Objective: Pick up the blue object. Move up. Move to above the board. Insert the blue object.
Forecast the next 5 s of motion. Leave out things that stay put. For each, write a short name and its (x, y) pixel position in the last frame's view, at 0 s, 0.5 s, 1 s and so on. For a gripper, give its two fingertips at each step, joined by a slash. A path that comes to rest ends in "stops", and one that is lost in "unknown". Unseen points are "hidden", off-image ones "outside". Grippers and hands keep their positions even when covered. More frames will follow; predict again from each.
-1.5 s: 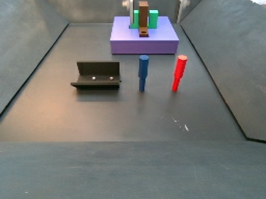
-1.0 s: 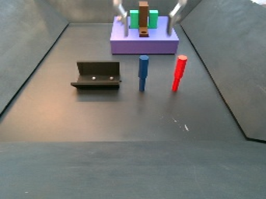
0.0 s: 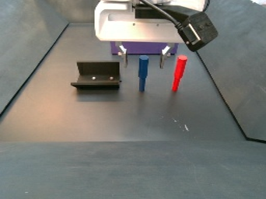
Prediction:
blue cylindrical peg: (143, 72) (143, 72) (143, 72) (143, 72) (146, 72) (146, 71) (148, 69) (150, 68) (151, 45) (158, 3) hidden
gripper: (126, 64)/(159, 66) (126, 66)/(159, 68) (127, 67)/(160, 69) (128, 69)/(160, 70) (137, 70)/(152, 70) (137, 69)/(152, 69) (139, 67)/(154, 67) (141, 65)/(156, 66) (141, 40)/(158, 41) outside outside

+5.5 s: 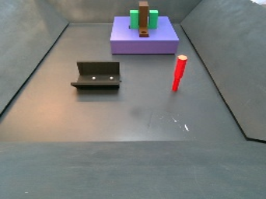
blue cylindrical peg: hidden hidden hidden hidden hidden hidden (139, 2) (140, 2) (141, 2) (142, 6) (143, 8)
gripper: outside outside outside outside outside outside outside outside outside (137, 1)/(146, 1) (137, 5)/(146, 5)

